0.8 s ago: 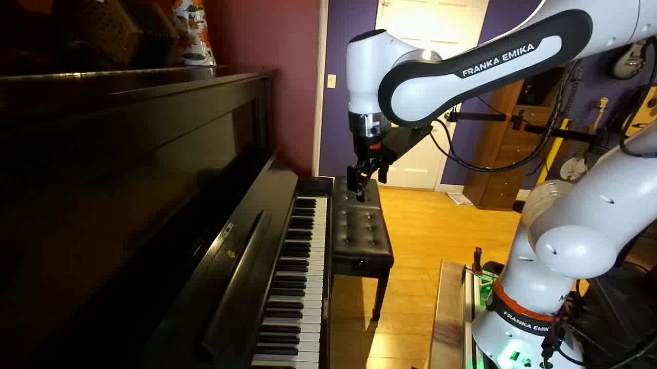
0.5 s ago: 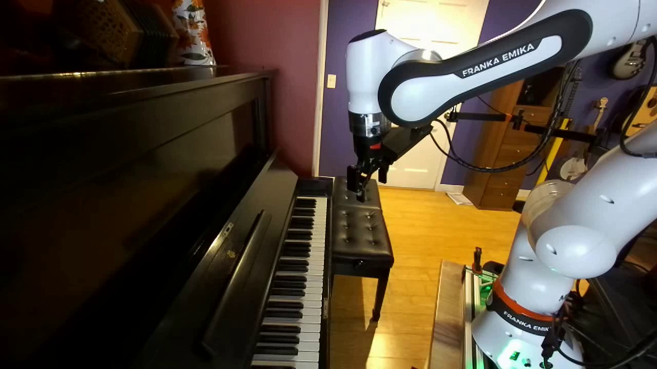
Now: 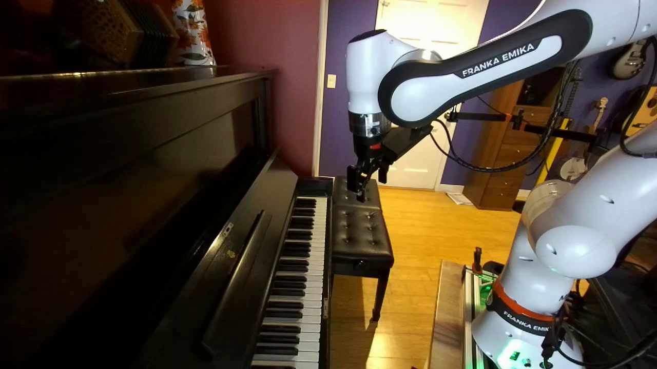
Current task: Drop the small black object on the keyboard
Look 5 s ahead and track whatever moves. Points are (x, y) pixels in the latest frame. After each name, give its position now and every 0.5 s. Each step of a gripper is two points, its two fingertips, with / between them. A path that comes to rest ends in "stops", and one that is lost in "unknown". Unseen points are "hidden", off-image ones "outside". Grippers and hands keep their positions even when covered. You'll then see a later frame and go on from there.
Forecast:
gripper: (382, 182)/(362, 199) (361, 179)/(343, 198) (313, 196)/(301, 216) (292, 215)/(285, 234) (287, 216)/(280, 235) (268, 221)/(263, 232) (252, 232)/(252, 232) (242, 237)/(242, 237) (242, 238)/(241, 238) (243, 239)/(243, 239) (248, 241)/(248, 241)

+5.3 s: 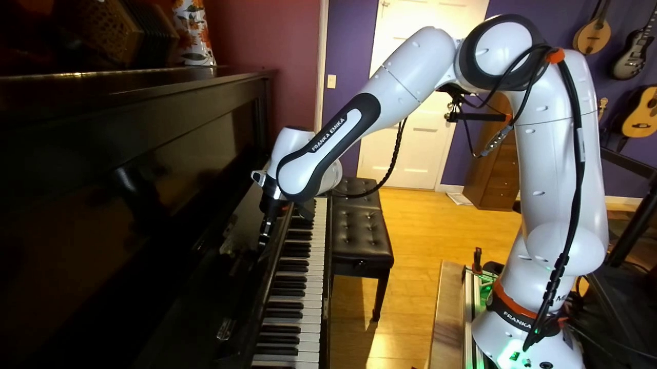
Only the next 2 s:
gripper: (261, 248)/(261, 249) (264, 245)/(264, 245) (270, 236)/(270, 237) (297, 222)/(297, 235) (328, 210)/(331, 232)

